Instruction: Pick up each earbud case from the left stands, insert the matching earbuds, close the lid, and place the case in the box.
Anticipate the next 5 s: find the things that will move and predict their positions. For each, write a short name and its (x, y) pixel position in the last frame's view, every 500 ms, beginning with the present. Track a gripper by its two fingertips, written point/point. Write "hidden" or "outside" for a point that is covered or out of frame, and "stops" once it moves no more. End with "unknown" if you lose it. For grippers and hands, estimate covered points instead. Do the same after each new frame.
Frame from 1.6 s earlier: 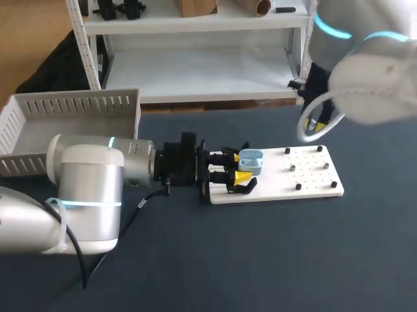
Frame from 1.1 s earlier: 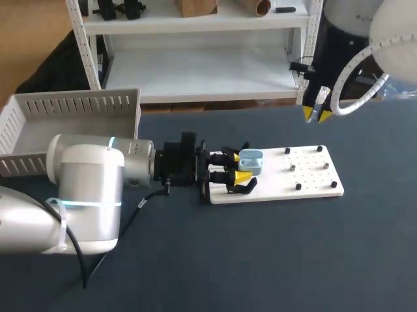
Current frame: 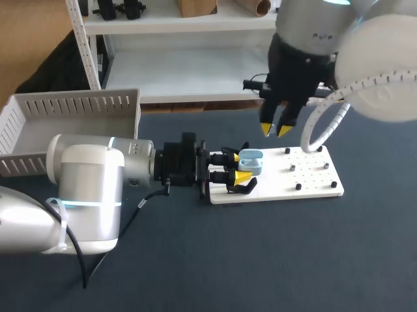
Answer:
light blue earbud: (272, 130) (266, 134) (260, 138) (257, 140) (253, 143) (248, 147) (243, 151) (242, 151) (242, 152) (244, 155) (245, 156)
robot's right gripper: (271, 131)/(279, 132) (259, 143)/(268, 143) (258, 141)/(266, 142) (258, 141)/(266, 142) (250, 144)/(258, 145) (242, 146)/(250, 147) (240, 152)/(248, 151) (239, 153)/(246, 152) (239, 153)/(247, 153) (241, 157)/(248, 156) (242, 157)/(249, 157)

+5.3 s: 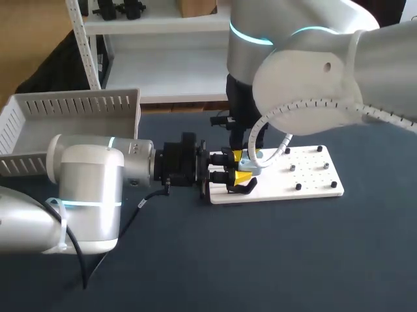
light blue earbud case: (250, 162) (250, 162) (250, 162) (250, 162) (250, 162) (250, 162) (250, 162) (250, 163) (250, 164) (250, 166) (203, 134)
robot's left gripper: (250, 165)/(250, 173) (250, 165)/(250, 174) (250, 165)/(250, 173) (250, 165)/(250, 173) (250, 165)/(251, 173) (250, 165)/(250, 173) (250, 165)/(250, 173) (250, 165)/(250, 173) (250, 165)/(250, 173) (249, 165)/(250, 173) (200, 127)/(201, 136)
robot's right gripper: (242, 157)/(250, 157) (244, 156)/(251, 156) (244, 157)/(252, 157) (244, 159)/(251, 158) (246, 163)/(253, 162) (239, 162)/(256, 159) (244, 138)/(284, 138) (260, 143)/(302, 149) (255, 152)/(298, 156) (259, 122)/(305, 129) (276, 123)/(322, 134)

